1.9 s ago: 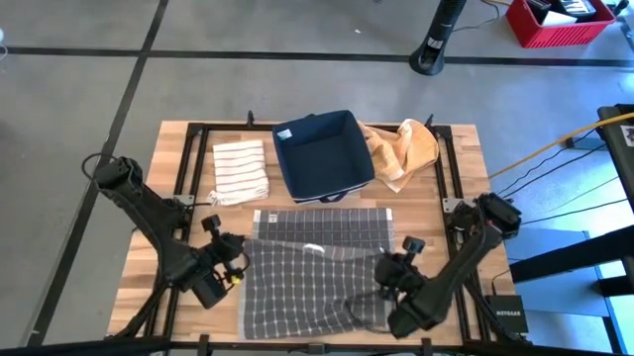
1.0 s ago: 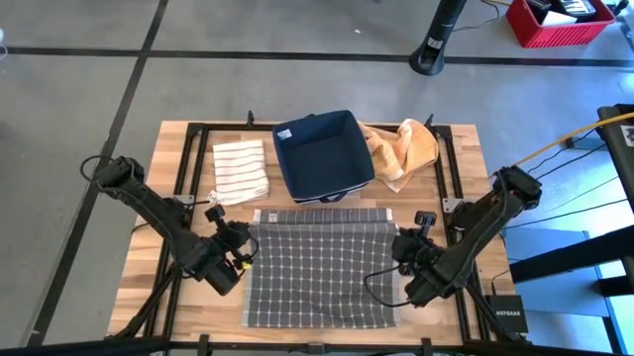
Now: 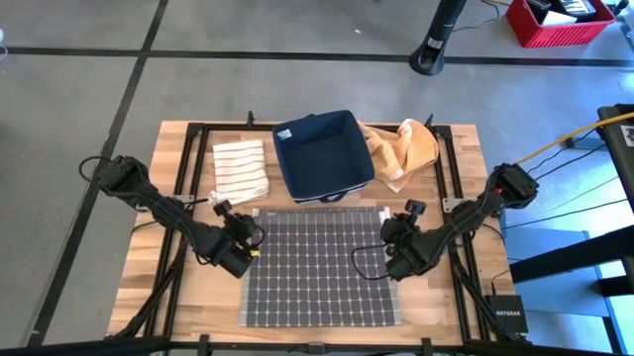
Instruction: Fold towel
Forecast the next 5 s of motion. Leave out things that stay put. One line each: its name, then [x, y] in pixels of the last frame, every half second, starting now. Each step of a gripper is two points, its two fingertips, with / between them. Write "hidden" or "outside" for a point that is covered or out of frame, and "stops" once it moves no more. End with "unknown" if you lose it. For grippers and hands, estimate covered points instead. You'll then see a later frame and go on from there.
robot's left gripper: [252, 217]/[254, 220] [253, 254]/[256, 263] [233, 250]/[237, 258] [245, 239]/[248, 248] [248, 258]/[251, 266] [251, 221]/[254, 230] [250, 221]/[252, 229] [249, 226]/[250, 234] stops
robot's right gripper: [392, 218]/[394, 214] [374, 263]/[376, 254] [381, 264]/[382, 255] [372, 246]/[374, 237] [379, 258]/[380, 249] [379, 236]/[379, 227] [378, 233]/[379, 224] [378, 235]/[379, 226] [387, 225]/[388, 219] [384, 223]/[385, 218] [382, 225]/[382, 220]

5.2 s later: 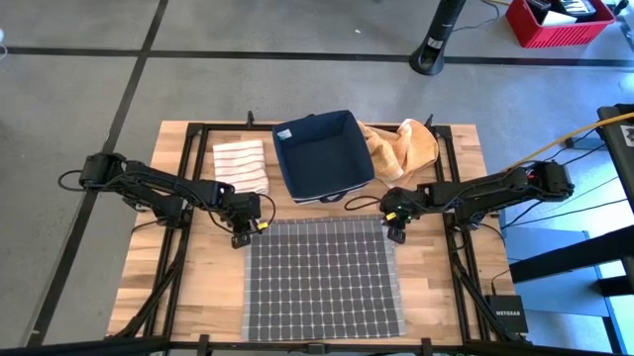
gray checkered towel: [323, 280] [323, 280] [323, 280] [323, 280] [327, 272] [330, 263] [332, 260] [332, 260] [322, 262] [316, 263] [316, 263]
robot's left gripper: [251, 230]/[251, 231] [251, 231]/[251, 231] [251, 230]/[251, 231] [253, 235]/[253, 235] [256, 221]/[256, 221] [261, 210]/[261, 210] [258, 205]/[261, 212] [263, 254]/[263, 263] [246, 260]/[247, 269] [259, 256]/[259, 265] [256, 255]/[255, 264]
robot's right gripper: [383, 224]/[384, 220] [384, 226]/[385, 221] [383, 223]/[383, 222] [386, 220]/[386, 220] [398, 211]/[398, 211] [400, 204]/[400, 204] [398, 208]/[401, 200] [360, 260]/[360, 249] [356, 267]/[355, 257] [351, 260]/[352, 249] [353, 254]/[354, 242]

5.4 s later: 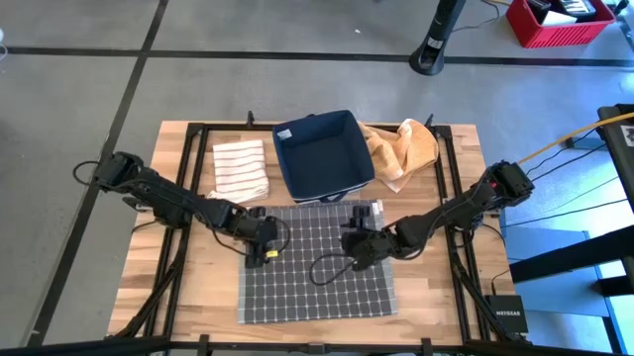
robot's left gripper: [271, 241]/[271, 250] [279, 235]/[278, 242] [260, 237]/[260, 254] [249, 254]/[250, 269] [252, 255]/[253, 271] [255, 248]/[256, 264] [251, 250]/[251, 265] stops
robot's right gripper: [340, 240]/[340, 226] [340, 240]/[340, 232] [373, 259]/[372, 233] [377, 263]/[374, 243] [380, 263]/[378, 246] stops

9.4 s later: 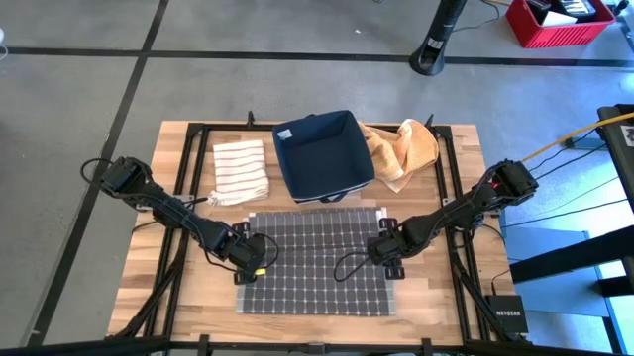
gray checkered towel: [316, 263] [315, 260] [313, 247] [312, 236] [311, 223] [312, 218] [313, 244] [312, 257] stops
robot's left gripper: [251, 256]/[251, 257] [250, 257]/[250, 257] [246, 243]/[246, 243] [242, 219]/[242, 219] [239, 227]/[239, 227] [244, 211]/[244, 211] [244, 270]/[244, 270] [241, 282]/[240, 289] [251, 269]/[250, 279] [247, 243]/[248, 251] [247, 234]/[248, 242]
robot's right gripper: [383, 258]/[382, 246] [385, 250]/[385, 249] [384, 235]/[384, 234] [385, 213]/[385, 213] [388, 227]/[388, 227] [385, 205]/[385, 205] [384, 264]/[384, 264] [391, 286]/[390, 277] [381, 271]/[381, 257] [370, 247]/[372, 235] [352, 243]/[354, 232]

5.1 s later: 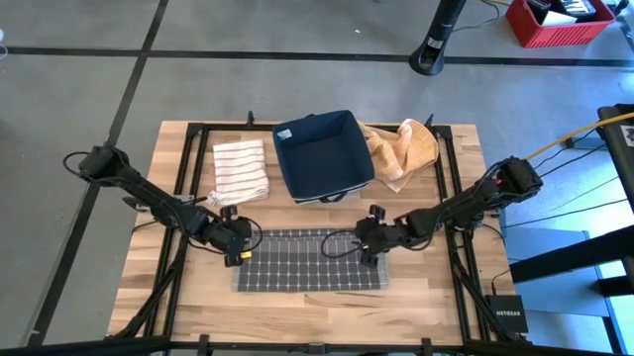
robot's left gripper: [247, 235]/[248, 242] [250, 246]/[250, 254] [243, 245]/[244, 253] [243, 248]/[244, 255] [245, 251]/[245, 259] stops
robot's right gripper: [352, 242]/[355, 231] [350, 239]/[353, 228] [350, 239]/[353, 228] [350, 239]/[353, 228] [350, 239]/[353, 228] [350, 240]/[353, 229] [365, 242]/[367, 231] [373, 240]/[374, 229] [377, 238]/[379, 228] [379, 237]/[381, 227] [378, 245]/[379, 236]

